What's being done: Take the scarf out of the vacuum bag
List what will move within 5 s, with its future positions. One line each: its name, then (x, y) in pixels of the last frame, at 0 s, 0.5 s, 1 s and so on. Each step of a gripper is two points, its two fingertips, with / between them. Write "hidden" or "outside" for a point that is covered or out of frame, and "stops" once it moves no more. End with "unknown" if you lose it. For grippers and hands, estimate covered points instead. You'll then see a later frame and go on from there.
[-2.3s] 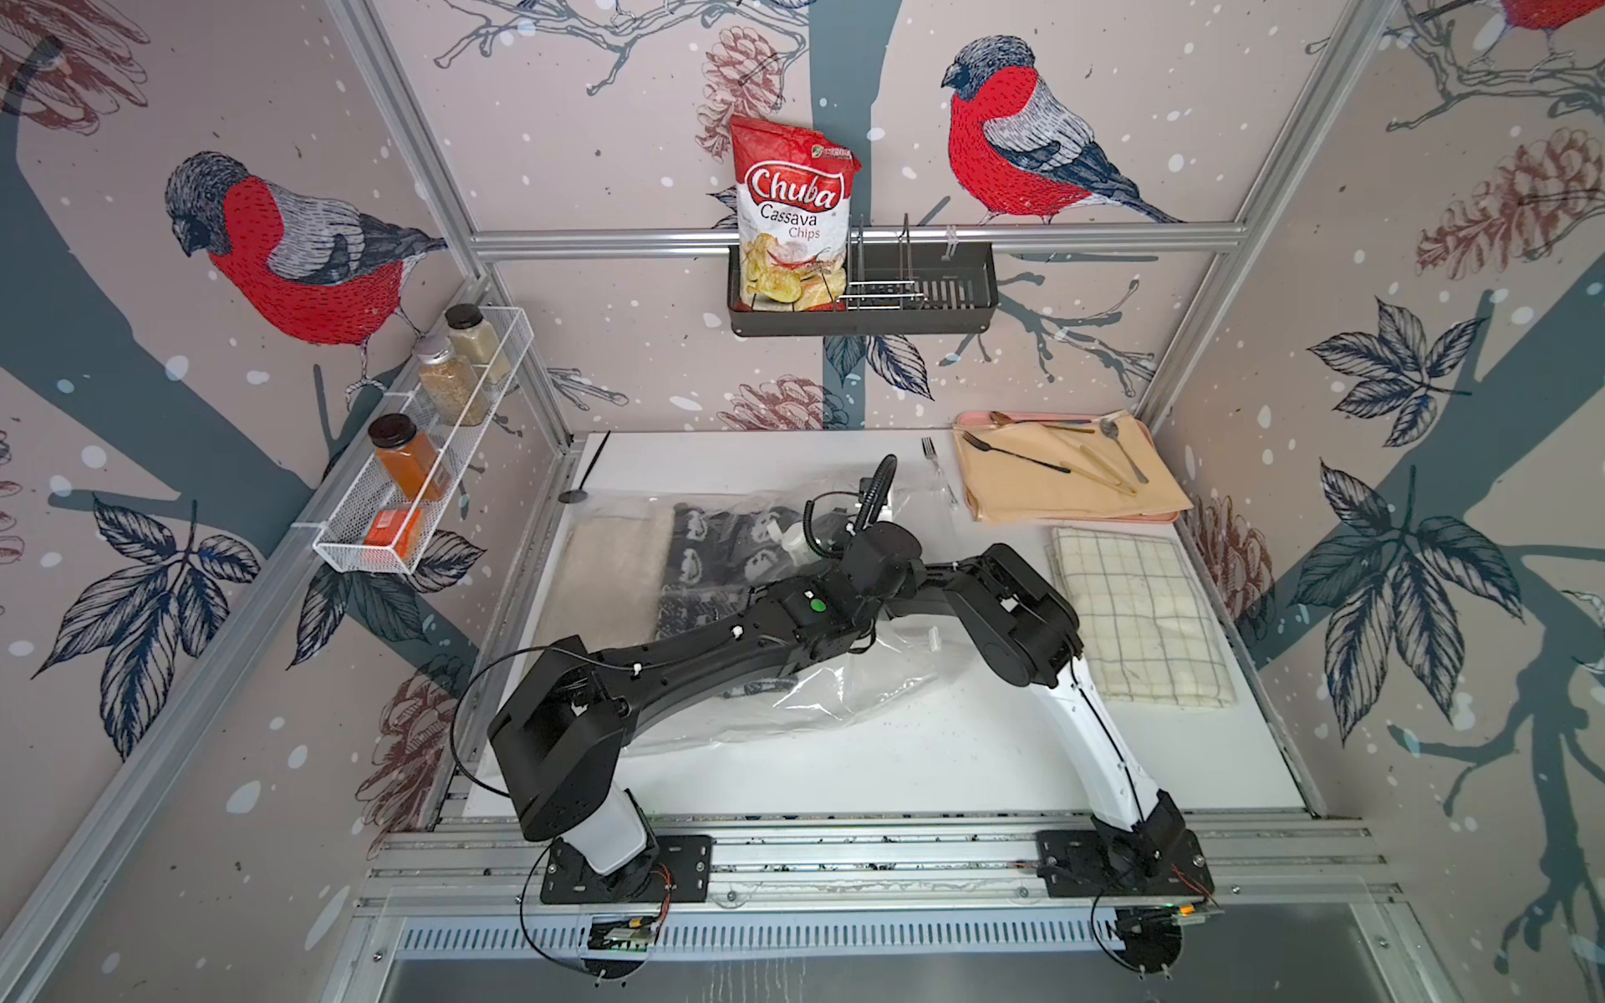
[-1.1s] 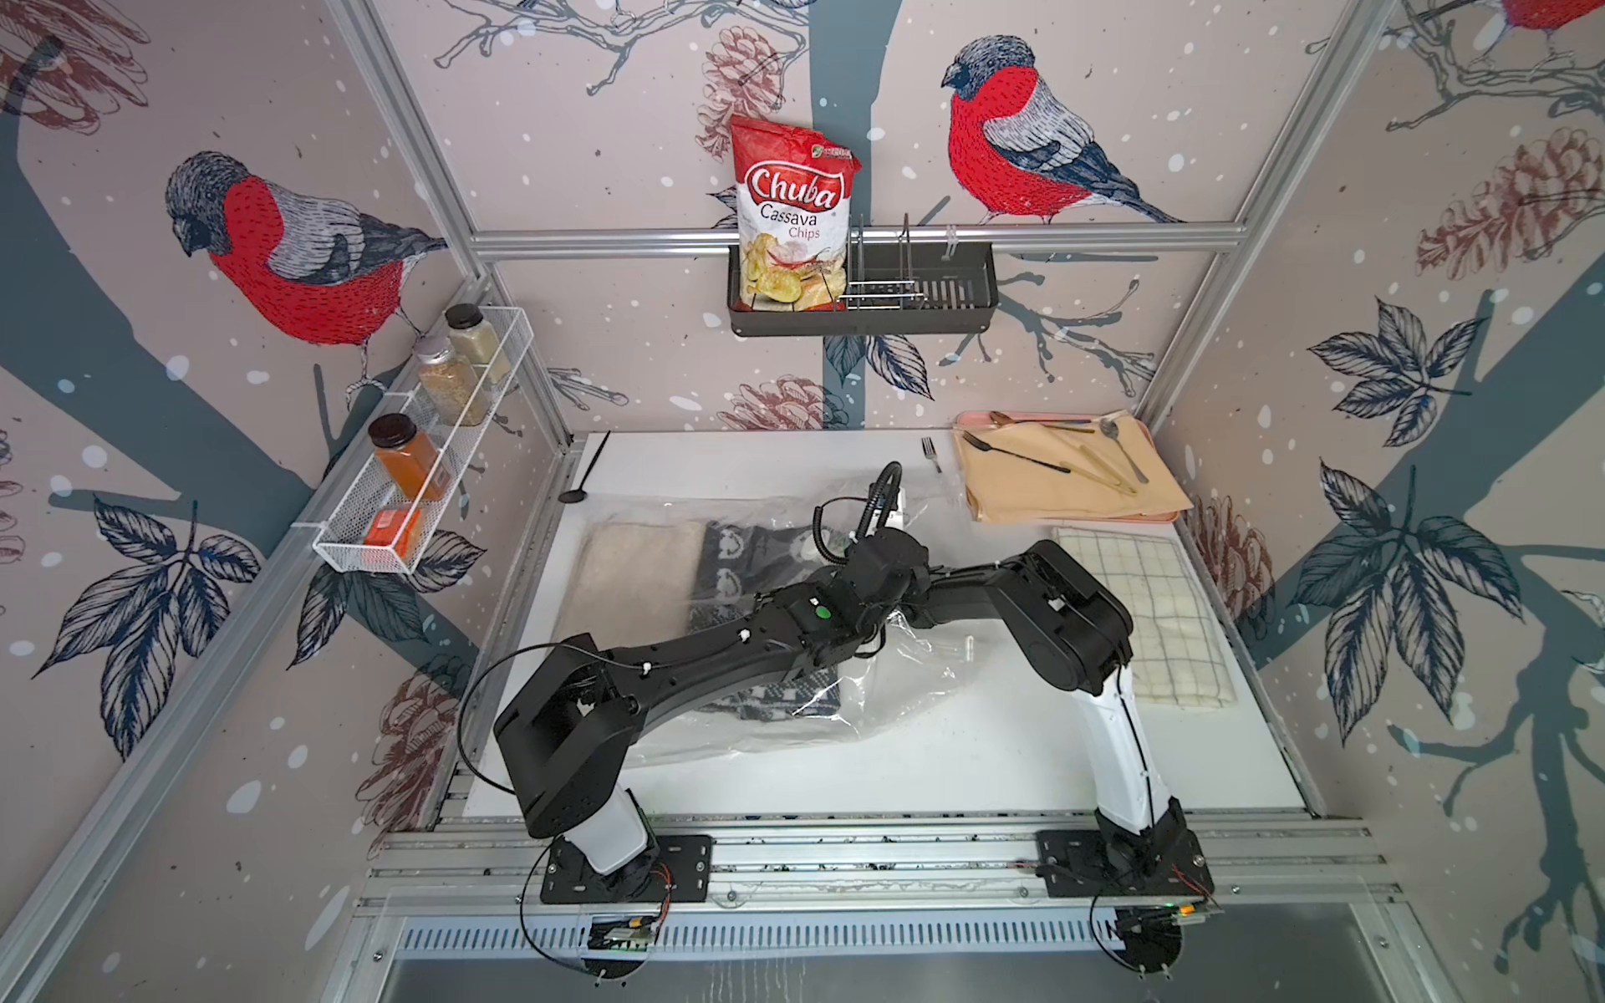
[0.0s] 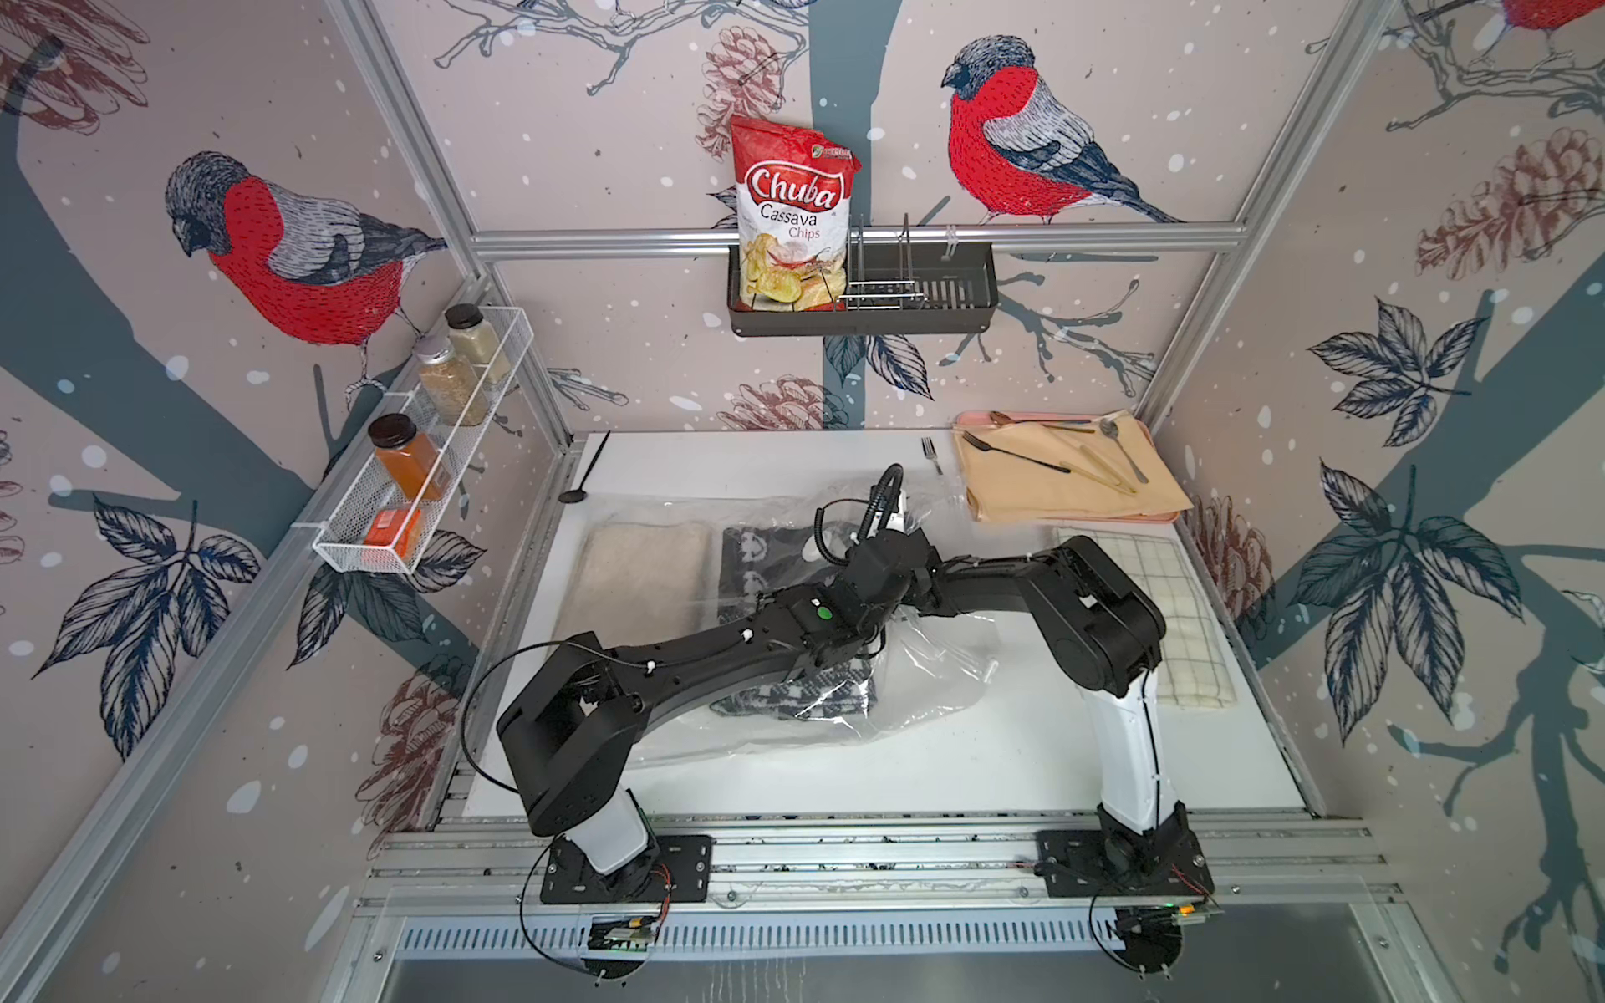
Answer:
black and white patterned scarf: (795, 619) (810, 620) (825, 622) (843, 621) (853, 618) (863, 616) (871, 613) (874, 612) (878, 612) stops
robot's right gripper: (818, 614)/(820, 615) (835, 616)/(838, 616) (848, 620)/(850, 621) (867, 617)/(869, 617) (881, 610)/(883, 610) (884, 604)/(887, 605) (891, 598)/(894, 598) (896, 596)/(899, 596) (898, 596)/(901, 596) (902, 598)/(905, 599) (912, 599)/(916, 599)

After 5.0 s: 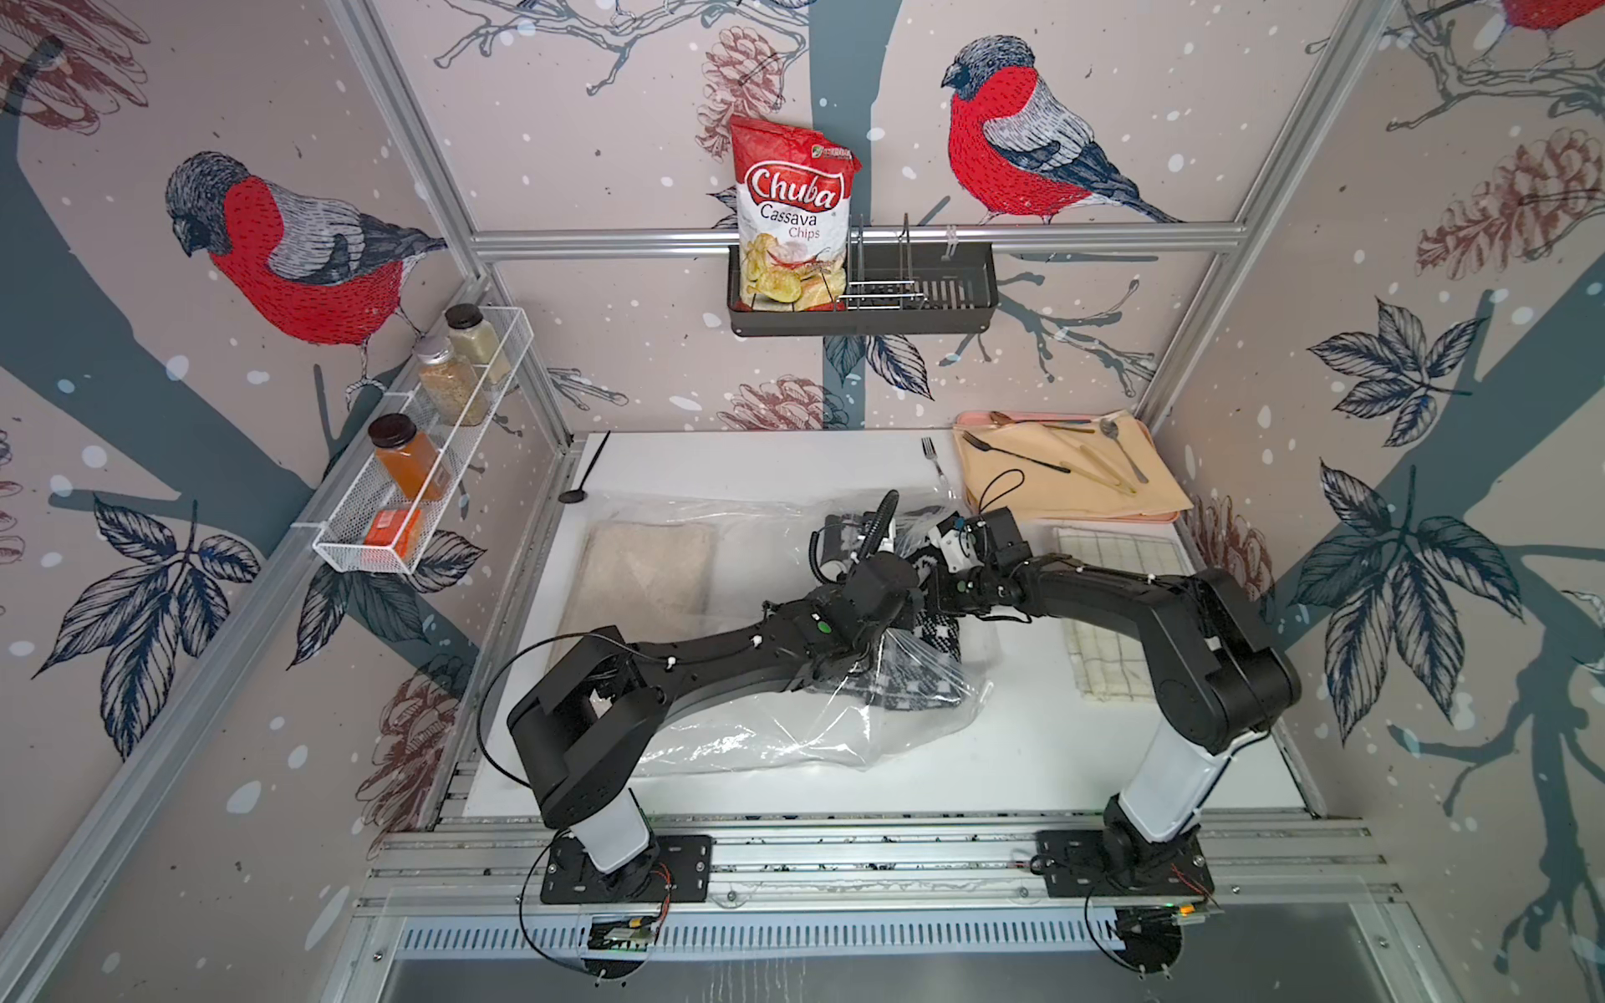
black and white patterned scarf: (890, 609) (889, 608) (888, 608) (888, 608) (888, 612) (885, 614) (869, 613) (882, 612) (905, 614) (922, 614) (926, 615)
robot's left gripper: (895, 574)/(896, 574) (895, 574)/(896, 574) (890, 586)/(891, 586) (882, 602)/(883, 602) (875, 618)/(876, 618) (874, 624)/(875, 625) (870, 625)/(871, 625) (875, 618)/(876, 618) (871, 614)/(872, 614) stops
robot's right gripper: (912, 599)/(916, 599) (905, 589)/(908, 589) (907, 584)/(910, 584) (908, 592)/(911, 593) (902, 601)/(911, 605) (888, 610)/(905, 620) (872, 615)/(874, 617) (891, 603)/(894, 604) (922, 612)/(926, 613) (947, 610)/(950, 612) (949, 607)/(953, 608)

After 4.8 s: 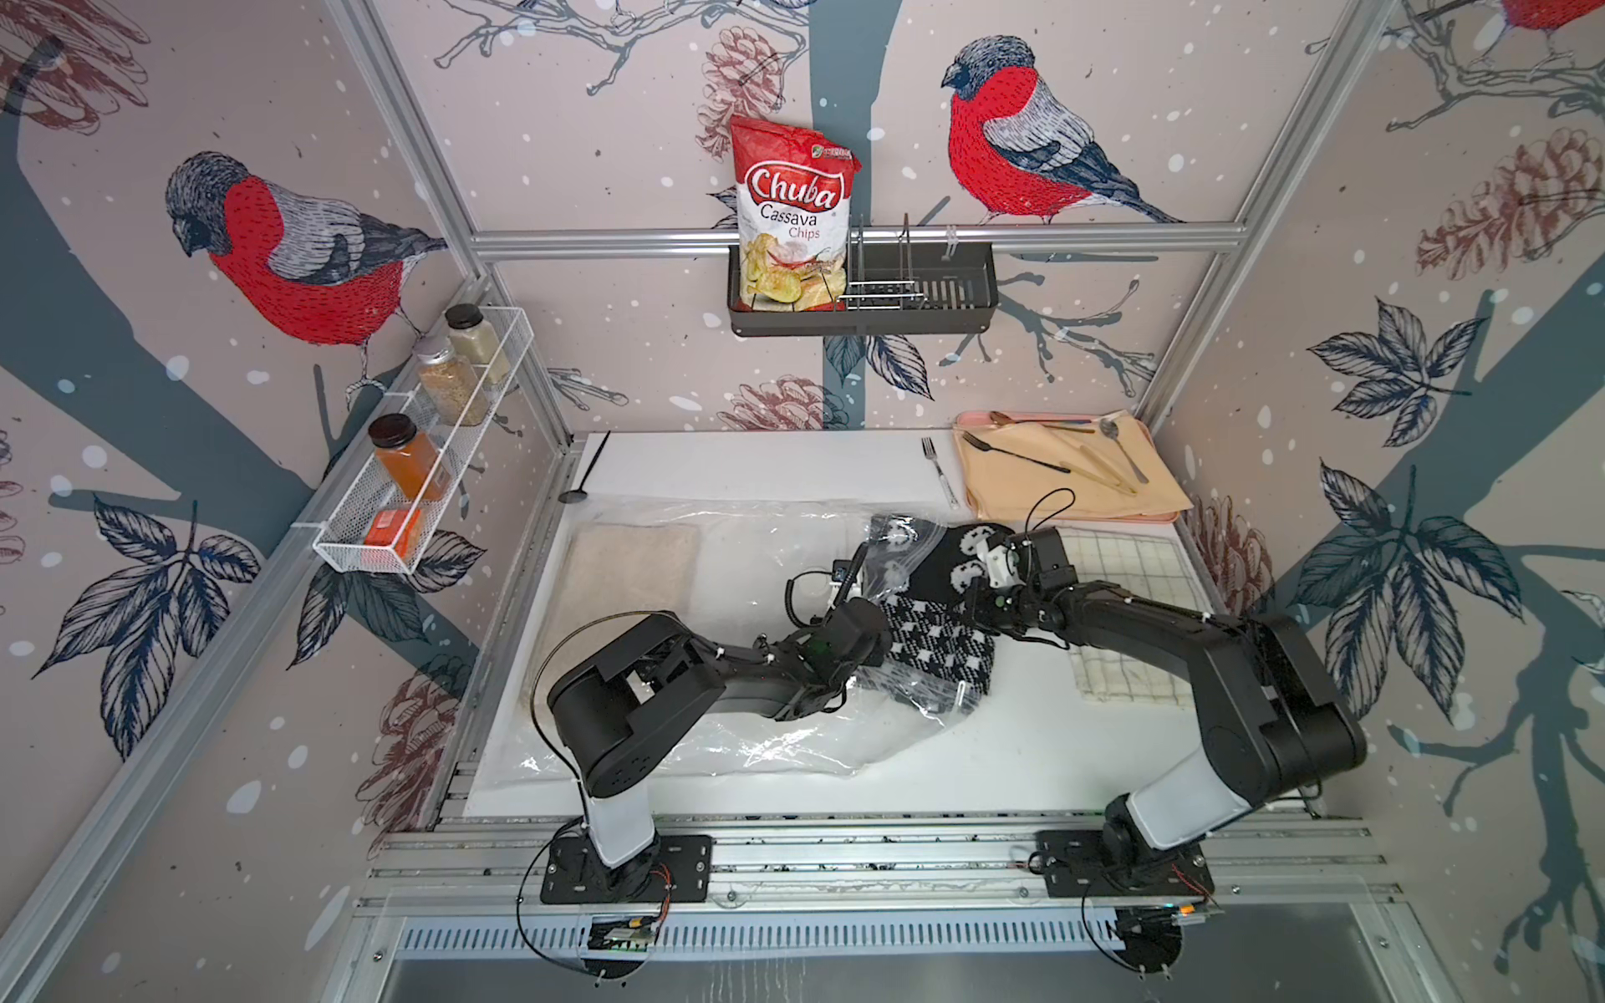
black and white patterned scarf: (928, 614) (924, 616) (921, 623) (933, 619) (946, 617) (960, 612) (968, 612) (976, 609) (981, 609) stops
robot's right gripper: (949, 609)/(952, 611) (940, 608)/(944, 609) (933, 626)/(937, 627) (946, 608)/(950, 609) (960, 612)/(964, 613) (981, 611)/(986, 612) (995, 612)/(999, 612) (1009, 609)/(1014, 610) (1018, 614)/(1023, 615) (1015, 613)/(1042, 618) (1025, 578)/(1074, 587)

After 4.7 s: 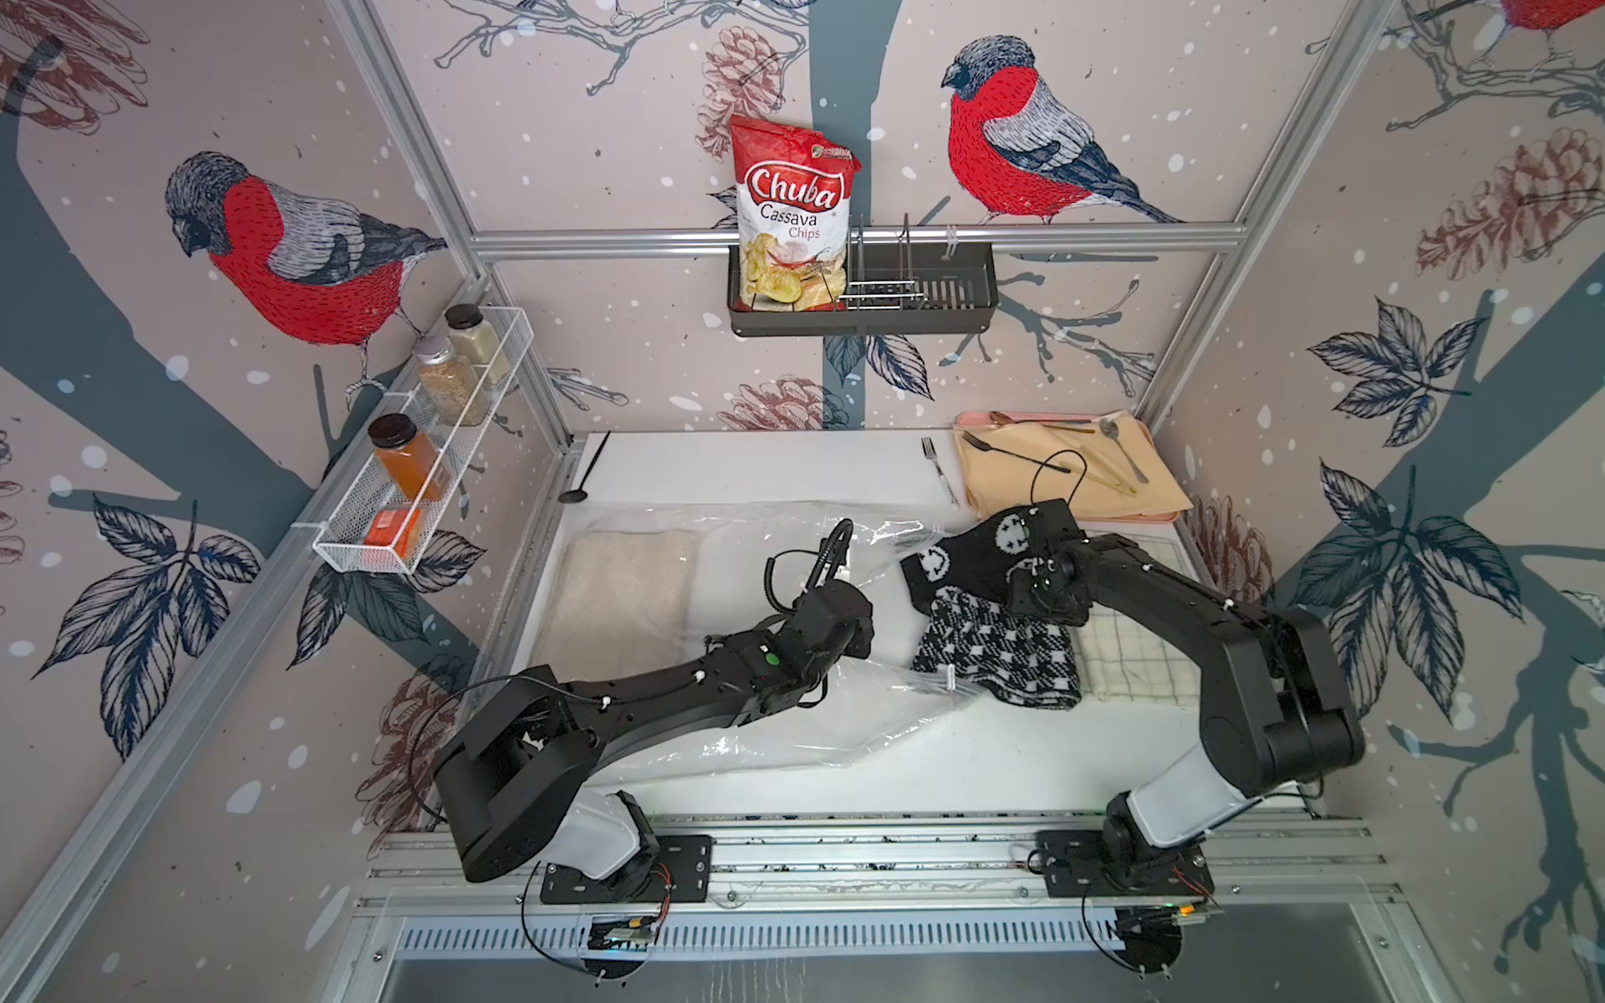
clear plastic vacuum bag: (737, 637) (732, 637) (732, 637) (732, 629) (734, 618) (734, 607) (730, 597) (727, 588) (725, 580) stops
robot's left gripper: (854, 599)/(855, 600) (859, 600)/(860, 600) (869, 587)/(870, 588) (881, 565)/(882, 565) (888, 525)/(889, 525) (874, 511)/(875, 511) (837, 490)/(838, 490) (818, 477)/(820, 477) (824, 457)/(825, 457) (815, 440)/(816, 440) (805, 434)/(807, 434)
robot's right gripper: (1017, 606)/(1054, 612) (1040, 567)/(1063, 574) (985, 606)/(985, 606) (994, 616)/(994, 616) stops

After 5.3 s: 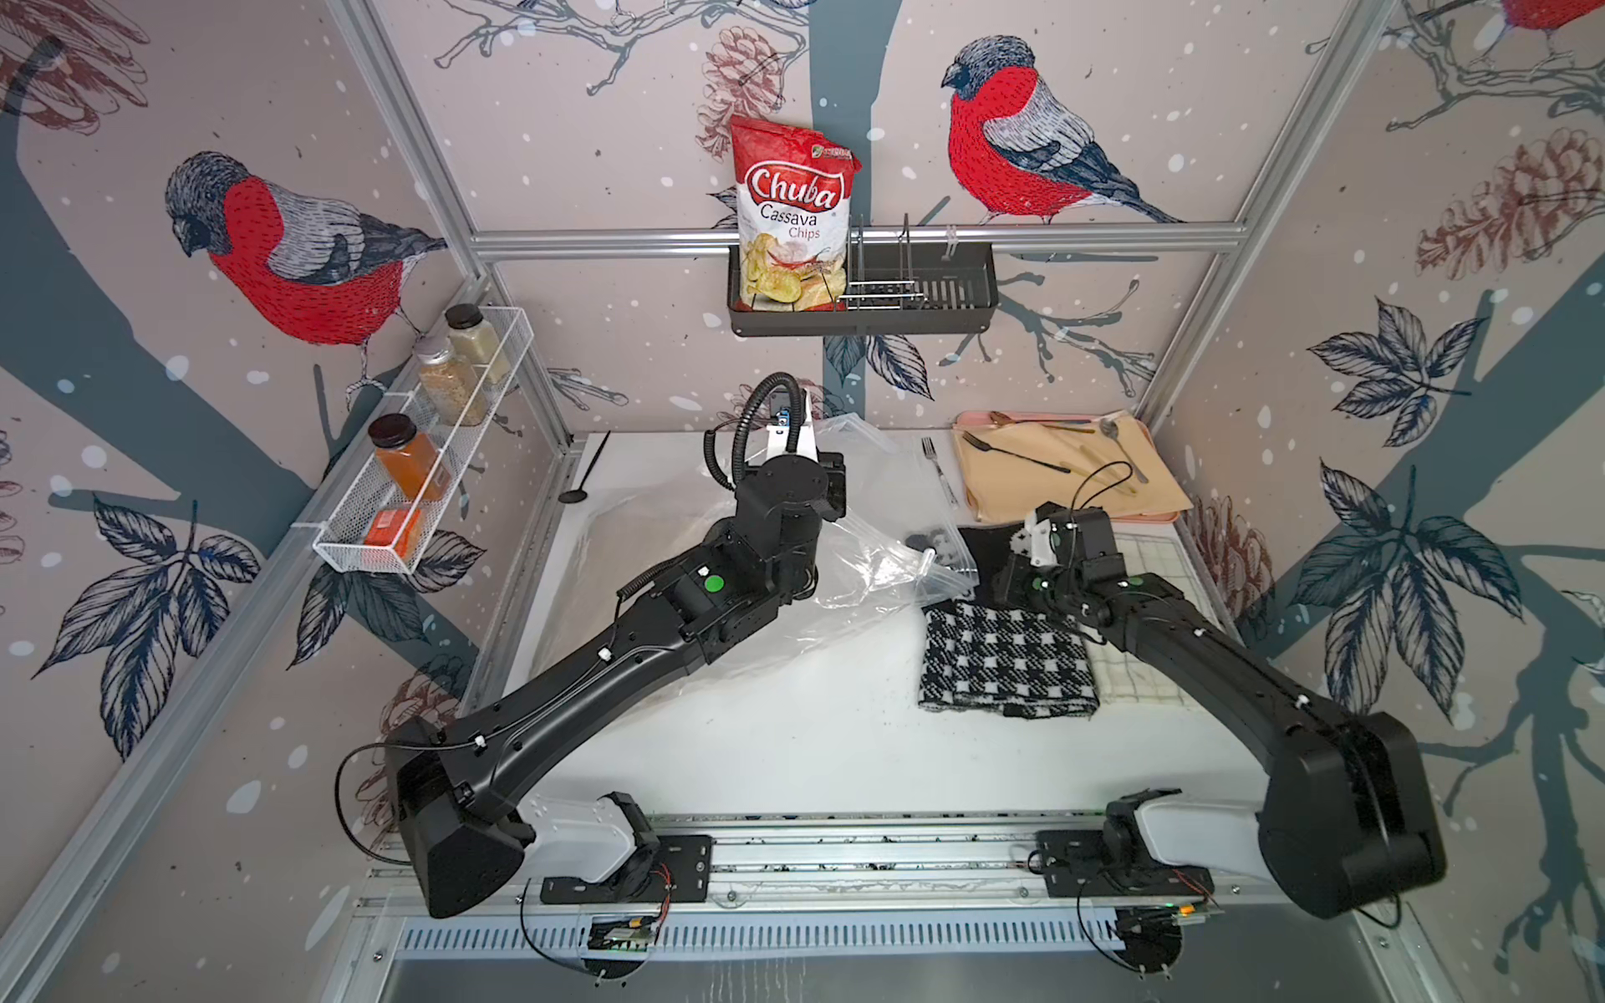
clear plastic vacuum bag: (735, 572) (735, 572) (735, 573) (735, 574) (735, 574) (742, 582) (750, 597) (752, 604) stops
robot's left gripper: (805, 433)/(807, 433) (806, 433)/(807, 433) (806, 433)/(807, 433) (810, 436)/(811, 436) (811, 436)/(812, 436) (833, 454)/(834, 454) (862, 476)/(863, 476) (877, 494)/(878, 494) (884, 501)/(885, 501) (894, 514)/(895, 514) (894, 516)/(895, 516)
robot's right gripper: (995, 581)/(995, 581) (958, 636)/(959, 636) (941, 681)/(941, 681) (959, 673)/(960, 674) (1008, 621)/(1011, 622) (1060, 552)/(1061, 552) (999, 535)/(999, 535) (942, 563)/(943, 563) (910, 592)/(910, 592) (891, 608)/(891, 608) (863, 627)/(863, 627)

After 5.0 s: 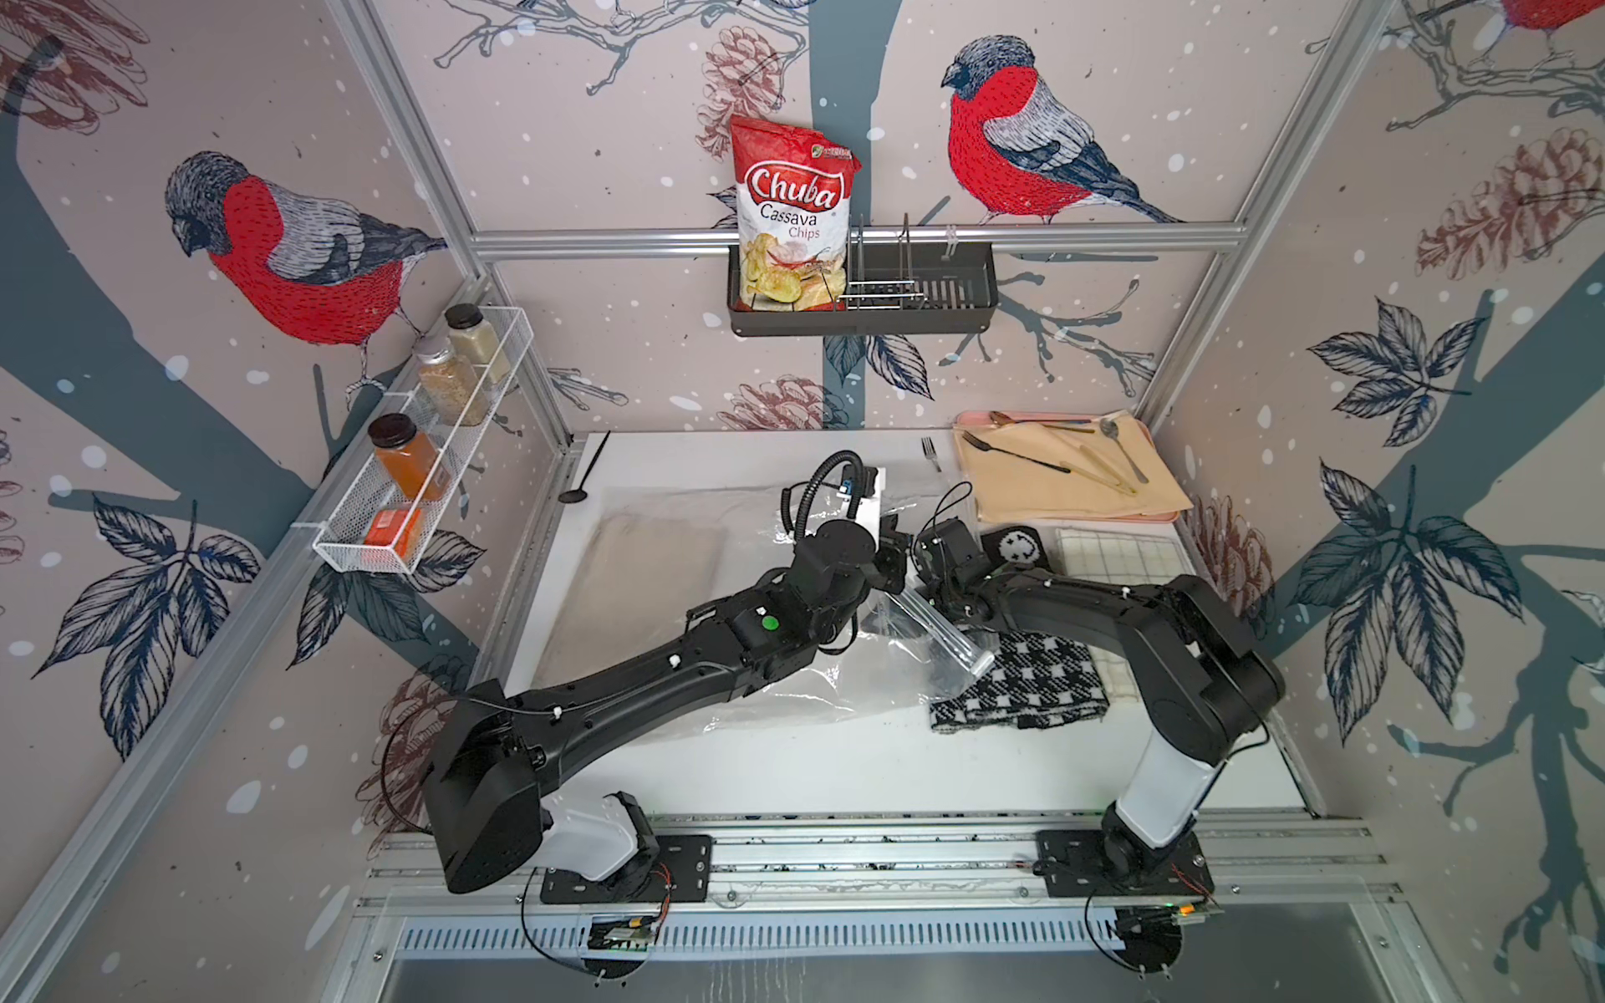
robot's left gripper: (894, 516)/(895, 516) (896, 517)/(897, 517) (898, 517)/(899, 518) (898, 516)/(900, 516) (900, 512)/(901, 512) (909, 513)/(910, 513) stops
robot's right gripper: (863, 627)/(863, 627) (845, 637)/(845, 637) (811, 627)/(811, 627) (772, 615)/(784, 626) (745, 608)/(762, 620) (732, 611)/(752, 621) (722, 601)/(745, 613) (706, 597)/(728, 613) (703, 594)/(722, 618) (680, 586)/(696, 607) (659, 590)/(665, 611)

